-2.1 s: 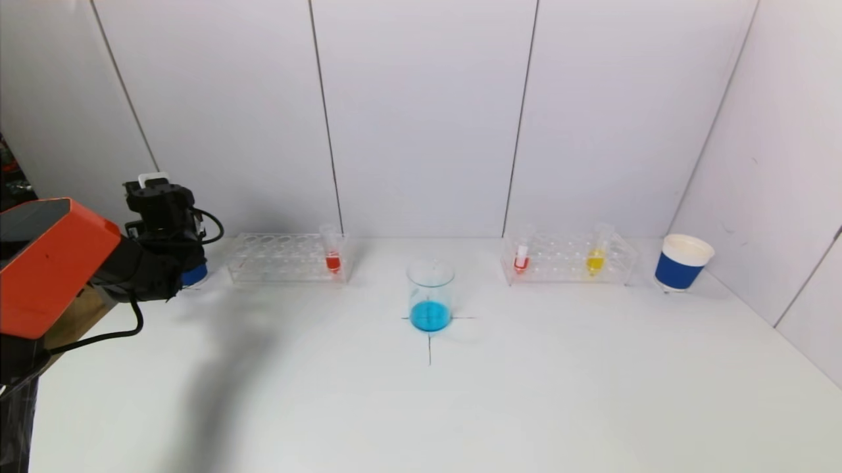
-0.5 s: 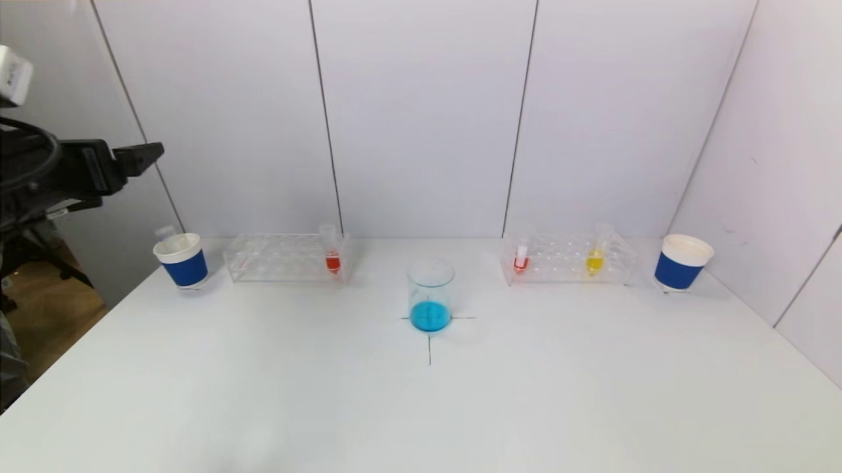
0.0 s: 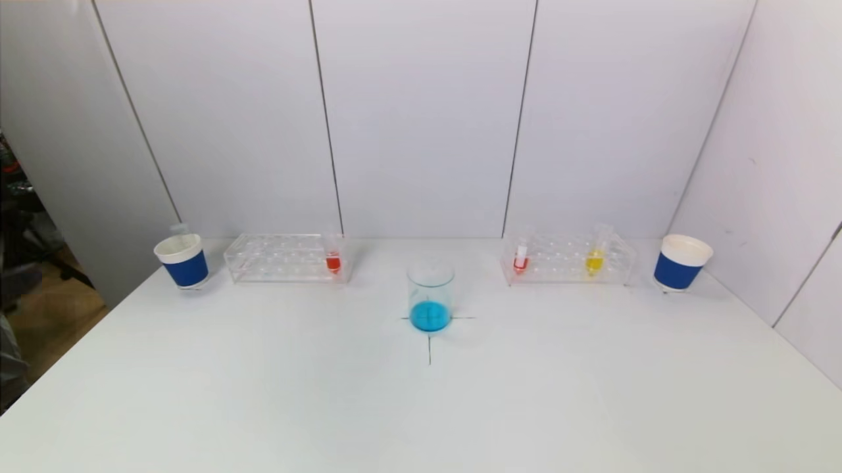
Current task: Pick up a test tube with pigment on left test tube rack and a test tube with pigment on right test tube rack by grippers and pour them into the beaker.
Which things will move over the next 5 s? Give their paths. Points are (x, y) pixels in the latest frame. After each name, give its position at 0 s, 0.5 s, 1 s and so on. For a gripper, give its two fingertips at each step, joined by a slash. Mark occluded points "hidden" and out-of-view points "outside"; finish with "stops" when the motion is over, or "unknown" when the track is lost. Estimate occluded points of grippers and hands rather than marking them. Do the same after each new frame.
robot's left gripper: outside/(21, 251) outside outside outside stops
robot's right gripper: outside outside outside outside outside outside outside outside outside (665, 213)/(740, 212) (609, 230)/(669, 232)

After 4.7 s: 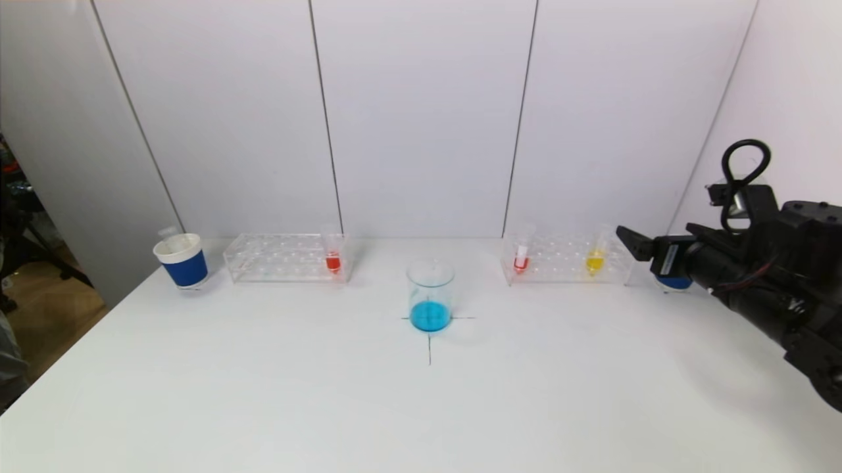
robot's right gripper: (630, 223)/(696, 224) (599, 237)/(657, 239) (591, 240)/(646, 243) (587, 240)/(641, 243) (584, 239)/(636, 242) (581, 232)/(632, 236) stops

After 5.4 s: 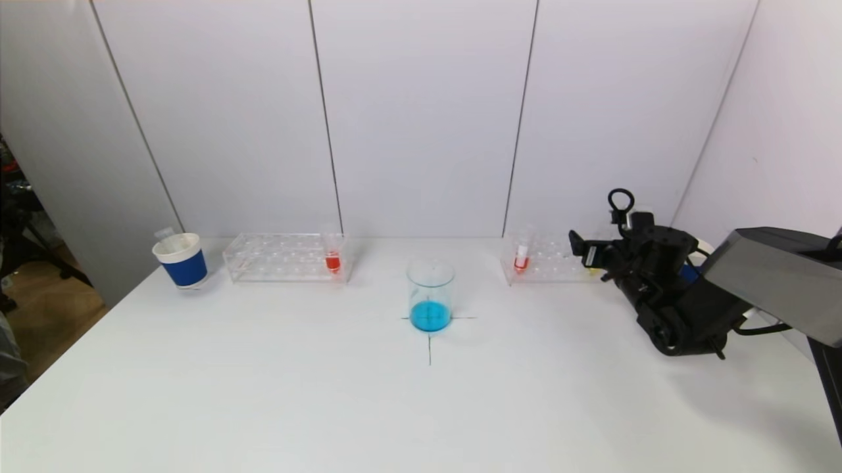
test tube with yellow pigment: (599, 251) (599, 251) (599, 251) (599, 251) (599, 251) (599, 251) (599, 251) (599, 251) (600, 247) (607, 236) (617, 207)
robot's right gripper: (579, 228)/(629, 232) (579, 228)/(630, 233) (578, 228)/(629, 232) (577, 228)/(627, 232) (577, 229)/(627, 232) (577, 230)/(625, 233) (593, 231)/(609, 232) (594, 231)/(608, 232) (595, 228)/(610, 229) (600, 215)/(616, 216) (611, 194)/(628, 194)

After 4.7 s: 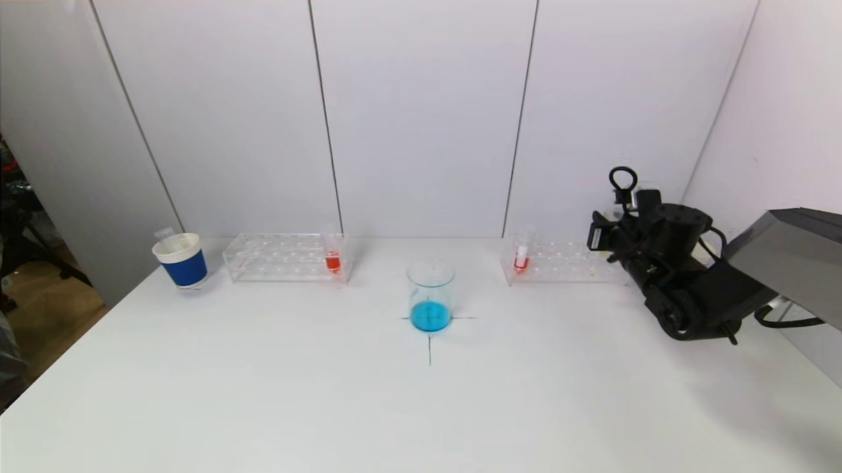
test tube with yellow pigment: (609, 231) (621, 195) (633, 159) (607, 137) (555, 125) (509, 140) (466, 175) (450, 205) (447, 225) stops
robot's right gripper: (603, 210)/(618, 211) (616, 185)/(633, 185) (625, 145)/(644, 144) (618, 101)/(637, 98) (549, 92)/(566, 83) (474, 132)/(485, 118) (440, 169)/(447, 152) (431, 206)/(434, 188) (433, 228)/(434, 211) stops

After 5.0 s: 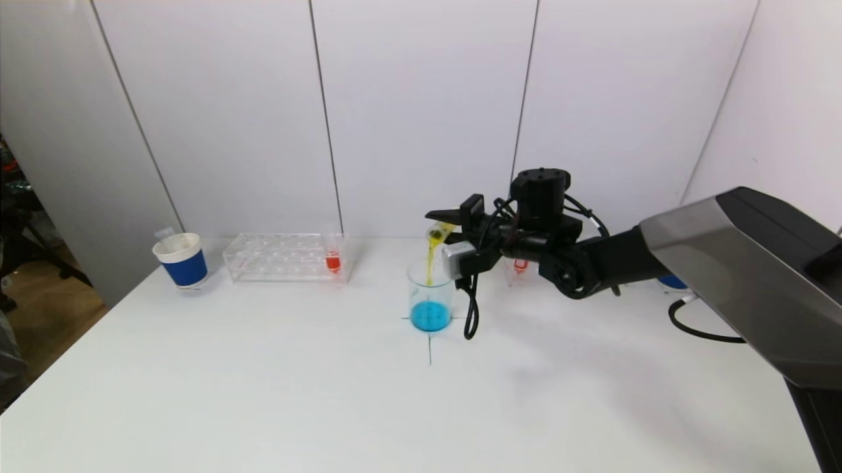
test tube with yellow pigment: (443, 226) (446, 215) (446, 208) (446, 201) (443, 200) (443, 203) (445, 202) (453, 176) (497, 154) (574, 154) (660, 161)
robot's right gripper: (432, 224)/(430, 210) (434, 214)/(431, 200) (434, 207)/(430, 195) (433, 199)/(429, 188) (431, 198)/(426, 187) (429, 207)/(426, 193) (430, 200)/(430, 184) (432, 169)/(441, 152) (473, 125)/(491, 118) (583, 124)/(602, 123) (692, 144)/(713, 146)

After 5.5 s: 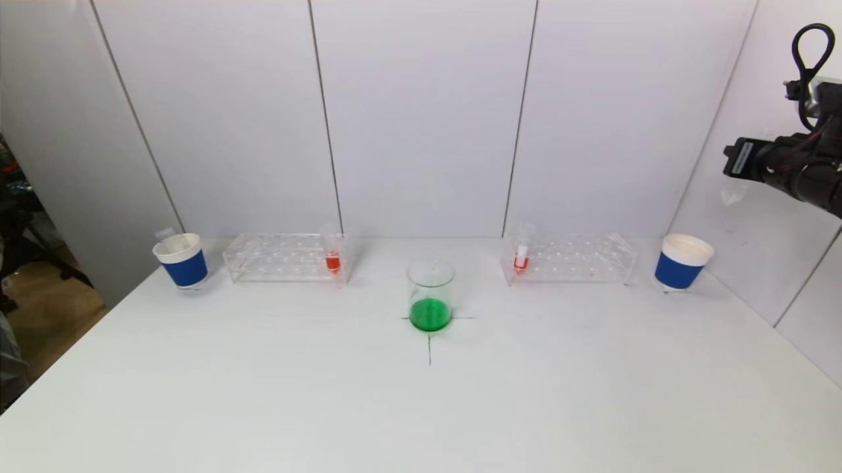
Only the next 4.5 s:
test tube with yellow pigment: (741, 168) (716, 190) (700, 210) (692, 225) (687, 238) (686, 242) (683, 247) (681, 252) stops
robot's right gripper: (736, 143)/(756, 146) (714, 173)/(733, 176) (696, 185)/(713, 188) (694, 203)/(710, 206) (688, 213)/(704, 216) (687, 218)/(703, 222) (688, 219)/(704, 222) (680, 216)/(713, 223) (671, 212)/(726, 224) (676, 204)/(734, 215)

